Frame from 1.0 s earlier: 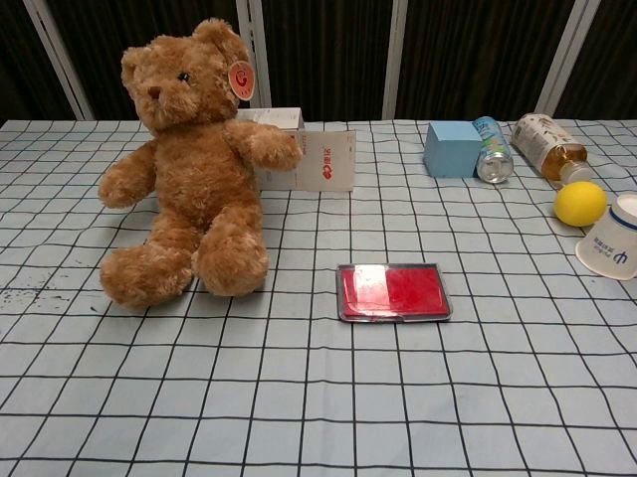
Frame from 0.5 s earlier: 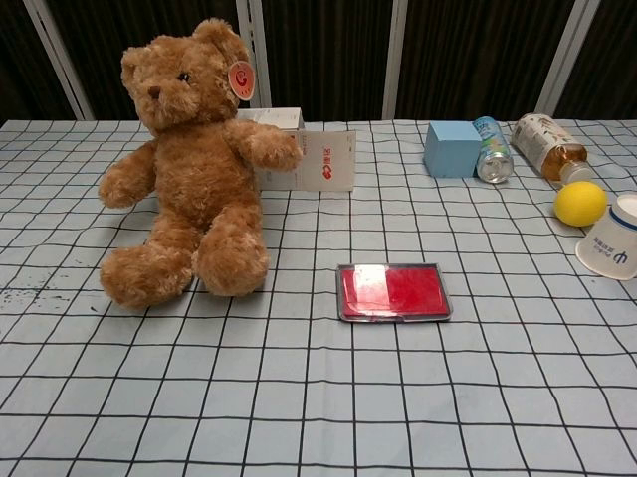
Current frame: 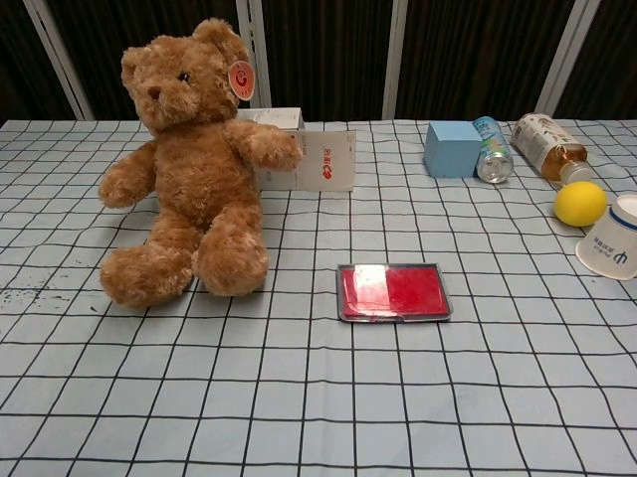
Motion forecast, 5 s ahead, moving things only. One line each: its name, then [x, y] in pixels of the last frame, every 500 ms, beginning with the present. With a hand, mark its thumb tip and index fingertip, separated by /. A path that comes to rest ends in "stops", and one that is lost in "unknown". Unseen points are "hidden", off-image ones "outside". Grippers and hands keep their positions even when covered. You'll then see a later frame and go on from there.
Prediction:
brown teddy bear: [195, 173] [195, 173] [195, 173] [195, 173] [195, 173] [196, 173] [200, 173] [202, 171] [206, 173] [210, 173] [199, 174]
five-fingered robot hand: outside outside [11, 157]/[15, 140] [55, 167]/[54, 153] [119, 178]/[112, 166] [151, 175]/[139, 164] [153, 171]/[142, 159] [155, 159]/[140, 147] [162, 169]/[150, 154] [166, 171]/[154, 155] [156, 182]/[146, 166]

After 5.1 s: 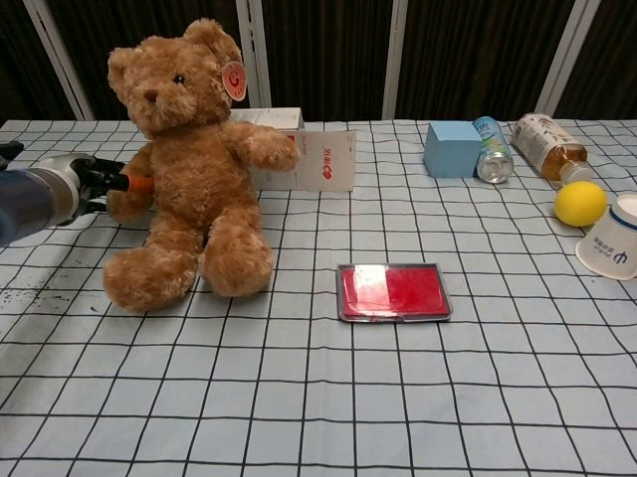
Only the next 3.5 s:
brown teddy bear: [195, 174] [203, 174] [213, 172] [223, 171] [219, 171] [211, 172] [191, 172] [191, 172]
five-fingered robot hand: [152, 186]/[142, 170] [160, 182]/[148, 165] [171, 176]/[158, 158] [183, 172]/[165, 150] [164, 164]/[134, 135] [129, 150]/[86, 110] [33, 173]/[0, 144] outside

